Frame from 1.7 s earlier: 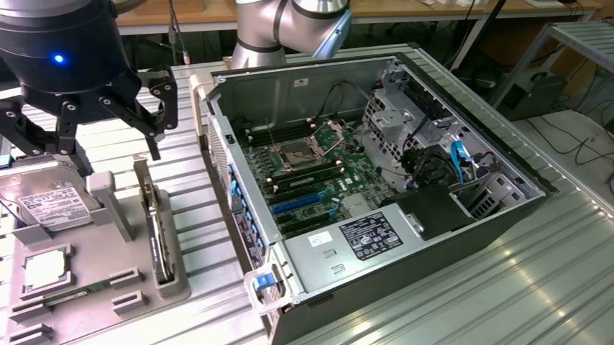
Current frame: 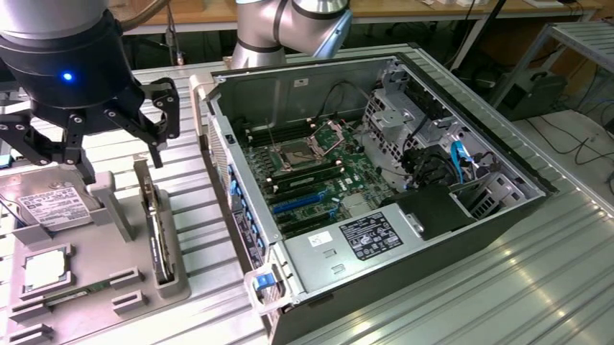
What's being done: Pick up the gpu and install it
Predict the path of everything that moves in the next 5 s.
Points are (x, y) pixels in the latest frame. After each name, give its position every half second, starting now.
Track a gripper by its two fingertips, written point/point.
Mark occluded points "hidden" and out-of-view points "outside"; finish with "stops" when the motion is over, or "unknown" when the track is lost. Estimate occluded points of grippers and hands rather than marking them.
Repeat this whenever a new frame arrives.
gripper: (156, 164)/(95, 178) (157, 168)/(98, 182) (158, 171)/(99, 185) (159, 173)/(101, 188) (160, 177)/(102, 191) (161, 181)/(104, 195) (162, 186)/(106, 201) (163, 190)/(107, 205) (164, 195)/(108, 210) (166, 199)/(109, 215) (167, 203)/(110, 220)

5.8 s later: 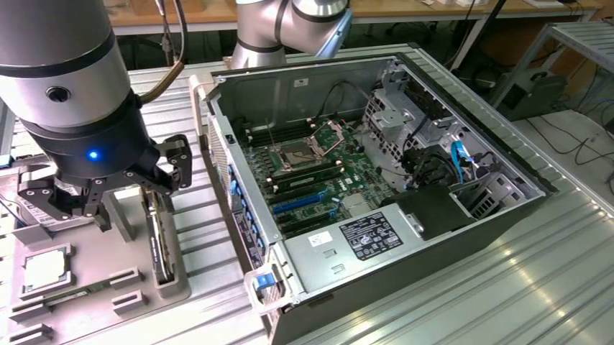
gripper: (168, 207)/(111, 224) (168, 210)/(112, 226) (169, 212)/(113, 229) (170, 215)/(114, 232) (170, 217)/(115, 234) (173, 225)/(118, 242) (173, 223)/(121, 239) (173, 220)/(124, 235) (176, 226)/(129, 241) (177, 228)/(131, 243) (178, 230)/(132, 245)

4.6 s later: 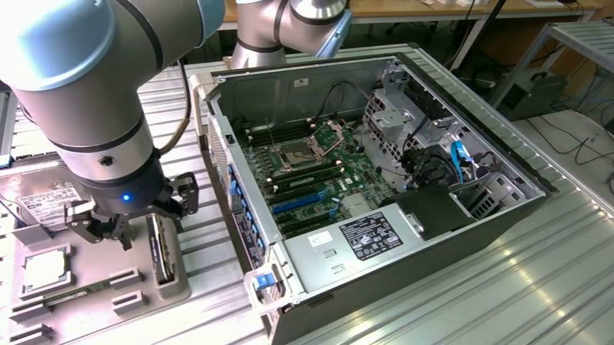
gripper: (178, 228)/(131, 243) (178, 230)/(132, 245) (179, 233)/(133, 248) (179, 234)/(134, 249) (179, 234)/(134, 249) (179, 234)/(134, 249) (175, 237)/(140, 248) (173, 238)/(142, 248) (170, 239)/(146, 247) stops

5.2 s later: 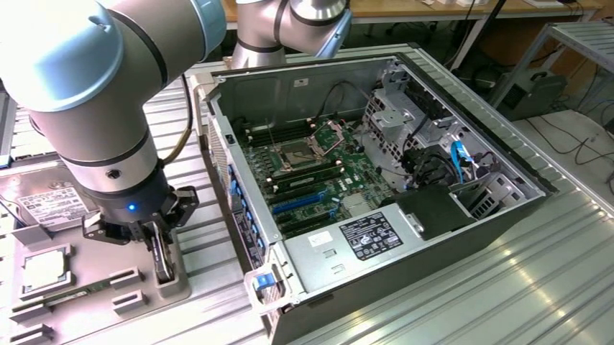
graphics card: (156, 231) (156, 231) (156, 231) (156, 231) (155, 229) (153, 226) (152, 224) (151, 221) (149, 219) (147, 216) (145, 213)
gripper: (166, 241)/(151, 245) (165, 241)/(152, 245) (165, 241)/(152, 245) (165, 241)/(152, 245) (164, 238)/(151, 243) (163, 235)/(150, 240) (162, 232)/(148, 236) (161, 228)/(146, 233) (159, 225)/(145, 230) (158, 222)/(144, 226) (157, 219)/(142, 223)

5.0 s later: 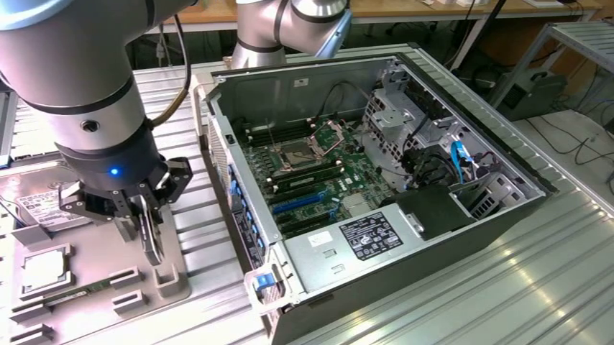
graphics card: (145, 213) (144, 212) (144, 211) (144, 211) (143, 209) (141, 206) (140, 203) (138, 200) (136, 196) (134, 192) (132, 189)
gripper: (157, 219)/(142, 223) (156, 217)/(141, 221) (156, 217)/(141, 221) (156, 217)/(141, 221) (155, 215)/(140, 219) (154, 211)/(139, 216) (153, 209)/(137, 213) (152, 205)/(136, 210) (150, 201)/(134, 206) (148, 196)/(131, 201) (147, 192)/(130, 197)

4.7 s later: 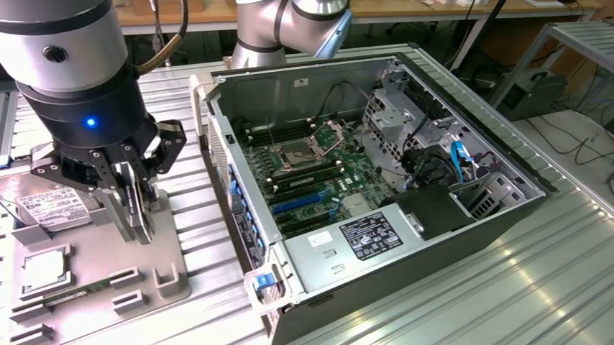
graphics card: (133, 191) (132, 187) (130, 184) (129, 180) (127, 174) (125, 170) (123, 166) (122, 163) (121, 160) (119, 155) (116, 149)
gripper: (148, 194)/(131, 199) (146, 191)/(129, 196) (145, 188)/(127, 192) (143, 184)/(126, 188) (142, 179)/(123, 184) (140, 175)/(121, 179) (138, 170)/(119, 175) (137, 167)/(118, 171) (137, 164)/(118, 169) (135, 158)/(115, 162) (132, 151)/(112, 156)

